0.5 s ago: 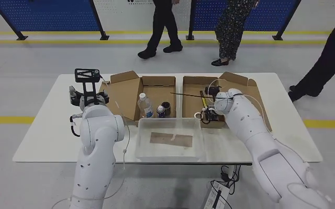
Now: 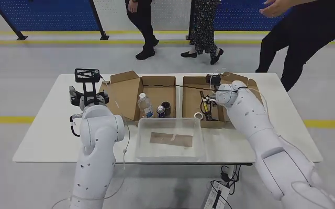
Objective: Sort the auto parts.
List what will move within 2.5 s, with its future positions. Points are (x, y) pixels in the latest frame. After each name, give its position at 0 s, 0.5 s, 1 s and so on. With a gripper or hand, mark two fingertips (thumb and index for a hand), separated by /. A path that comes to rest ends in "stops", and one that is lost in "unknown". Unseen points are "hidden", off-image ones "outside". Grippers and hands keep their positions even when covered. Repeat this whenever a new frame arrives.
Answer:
hand on the left: (129, 10)/(132, 12) (114, 10)/(117, 11) (99, 9)/(101, 10) (83, 8)/(86, 9) (66, 7)/(70, 8) (57, 6)/(60, 7)
hand on the right: (263, 3)/(260, 11) (214, 5)/(212, 13) (165, 7)/(164, 14) (136, 8)/(135, 15) outside outside
robot's right gripper: (201, 102)/(212, 102) (202, 93)/(214, 94) (218, 94)/(231, 98) (217, 97)/(242, 103) (217, 97)/(242, 104) unknown

